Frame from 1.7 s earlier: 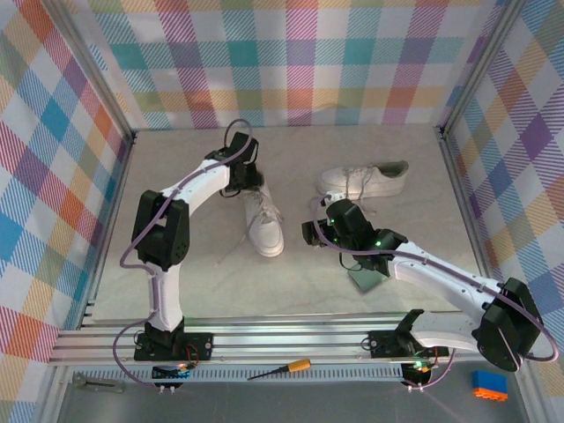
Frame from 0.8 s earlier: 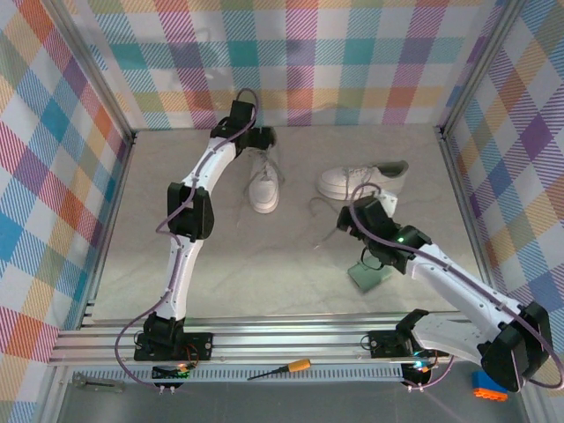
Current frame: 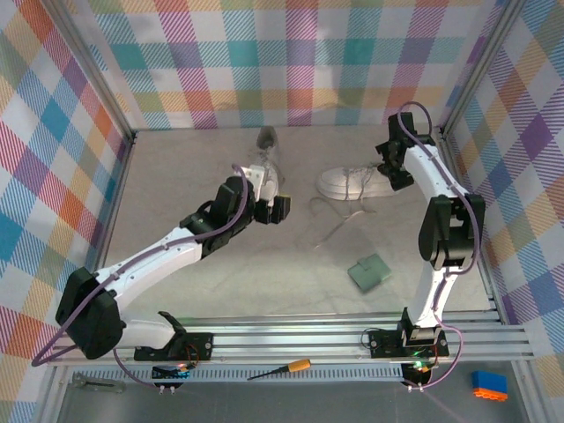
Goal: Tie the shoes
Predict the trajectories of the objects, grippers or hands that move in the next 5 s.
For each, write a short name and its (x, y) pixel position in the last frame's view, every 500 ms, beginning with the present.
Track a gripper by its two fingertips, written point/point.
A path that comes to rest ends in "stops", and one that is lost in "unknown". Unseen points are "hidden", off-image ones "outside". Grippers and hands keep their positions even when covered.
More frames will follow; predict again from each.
white sneaker: (362, 181) (362, 181) (356, 165) (380, 152) (385, 156) (331, 215) (297, 232) (290, 232) stops
robot's left gripper: (255, 190)/(286, 198) (237, 198)/(269, 204) (224, 196)/(257, 202) (238, 197)/(269, 207) (237, 196)/(268, 205) (216, 206)/(249, 208) (216, 210)/(249, 212) (220, 212)/(253, 215) (269, 217)/(298, 230) (285, 219)/(312, 233) (275, 222)/(303, 236)
robot's right gripper: (385, 156)/(397, 181) (385, 170)/(392, 187) (389, 152)/(389, 152) (402, 134)/(402, 134) (446, 123)/(446, 123) (344, 194)/(344, 194) (310, 200)/(310, 200) (292, 192)/(304, 194) (365, 227)/(384, 236) (395, 256)/(408, 272) (397, 261)/(401, 278)

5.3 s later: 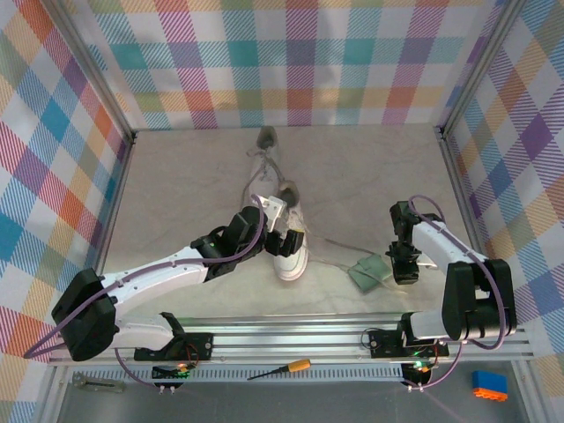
robot's left gripper: (271, 218)/(299, 232) (264, 216)/(293, 230) (244, 212)/(275, 223) (221, 208)/(255, 212) (190, 213)/(225, 209) (202, 219)/(237, 217) (256, 217)/(286, 227) (271, 220)/(298, 234) (271, 220)/(298, 234) (271, 219)/(298, 234) (262, 218)/(291, 231)
robot's right gripper: (399, 262)/(402, 279) (403, 264)/(406, 280) (413, 258)/(413, 259) (348, 217)/(348, 217) (272, 261)/(272, 261) (267, 256)/(278, 246) (372, 248)/(388, 256) (397, 279)/(406, 293) (401, 290)/(405, 303) (396, 287)/(398, 299) (408, 277)/(408, 277)

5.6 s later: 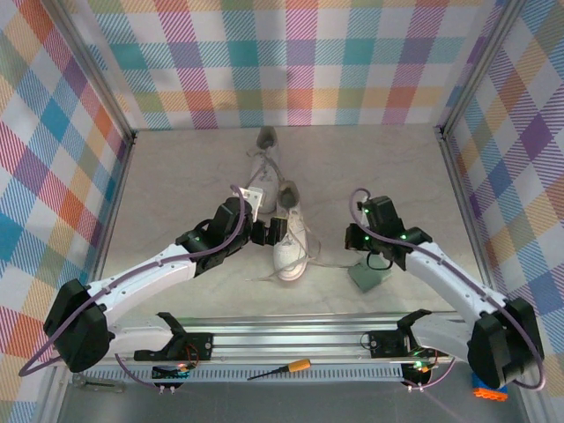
robot's left gripper: (253, 212)/(282, 220) (248, 210)/(277, 217) (239, 211)/(270, 217) (238, 212)/(268, 218) (237, 213)/(267, 220) (238, 214)/(268, 220) (241, 211)/(271, 218) (233, 199)/(262, 198) (266, 184)/(288, 181) (282, 179)/(293, 177) (290, 182)/(294, 181)
robot's right gripper: (348, 235)/(348, 235) (323, 250)/(323, 250) (318, 250)/(318, 250) (315, 245)/(315, 245) (309, 234)/(309, 234) (317, 224)/(317, 224) (312, 194)/(312, 194) (298, 186)/(298, 186) (295, 190)/(295, 190) stops

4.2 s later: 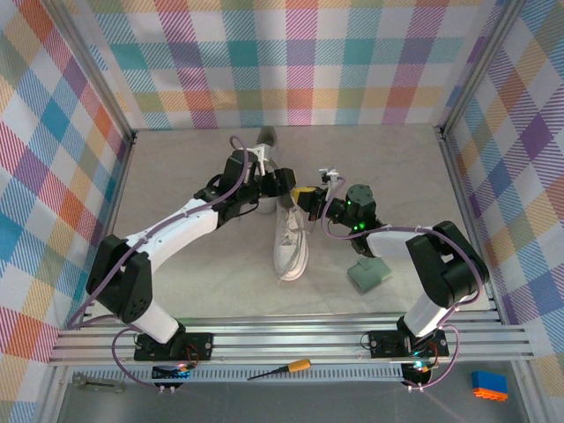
robot's left gripper: (275, 179)/(292, 176) (285, 180)/(292, 179) (294, 181)/(294, 181) (285, 174)/(285, 174) (275, 173)/(276, 173) (260, 194)/(260, 194) (256, 202)/(257, 202) (254, 203)/(255, 203) (259, 208)/(260, 208) stops
robot's right gripper: (294, 192)/(294, 192) (294, 192)/(294, 192) (294, 193)/(294, 193) (305, 198)/(310, 196) (327, 218)/(332, 219) (321, 211)/(327, 212) (310, 211)/(317, 211) (326, 215)/(327, 215) (345, 229)/(345, 229) (340, 236)/(346, 237) (314, 202)/(320, 202)

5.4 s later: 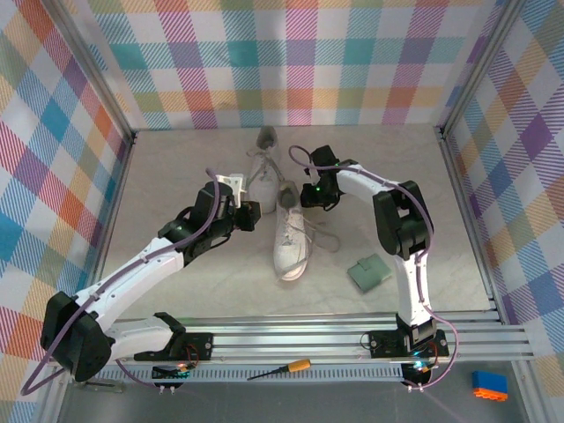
robot's left gripper: (257, 207)/(259, 207) (255, 207)/(258, 207) (255, 207)/(258, 207) (255, 207)/(258, 207) (257, 204)/(261, 204) (283, 199)/(296, 203) (306, 188)/(318, 193) (312, 192)/(326, 198) (319, 198)/(333, 208) (329, 196)/(329, 196) (319, 186)/(320, 186)
robot's right gripper: (304, 205)/(311, 204) (298, 207)/(307, 206) (298, 211)/(308, 210) (303, 215)/(303, 215) (310, 199)/(310, 199) (314, 190)/(314, 190) (321, 184)/(321, 184) (326, 189)/(326, 189) (329, 186)/(329, 186) (328, 187)/(328, 187) (335, 230)/(342, 231)

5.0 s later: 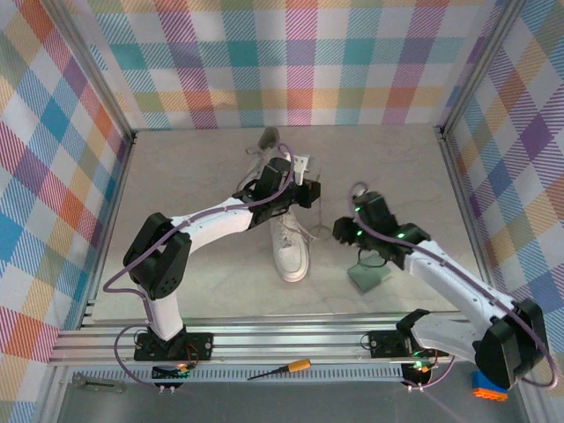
robot's left gripper: (320, 186)/(320, 186) (313, 184)/(313, 184) (311, 187)/(311, 187) (305, 186)/(305, 186) (304, 185)/(304, 185) (300, 176)/(301, 176) (248, 154)/(248, 154) (142, 174)/(142, 174) (119, 196)/(119, 196) (119, 196)/(119, 196) (141, 184)/(141, 183)
robot's right gripper: (336, 229)/(343, 230) (318, 269)/(325, 269) (305, 267)/(321, 267) (305, 266)/(315, 265) (308, 266)/(313, 266) (333, 261)/(333, 261) (369, 231)/(369, 231) (375, 226)/(375, 226) (395, 219)/(395, 219) (423, 218)/(424, 218) (379, 215)/(382, 216)

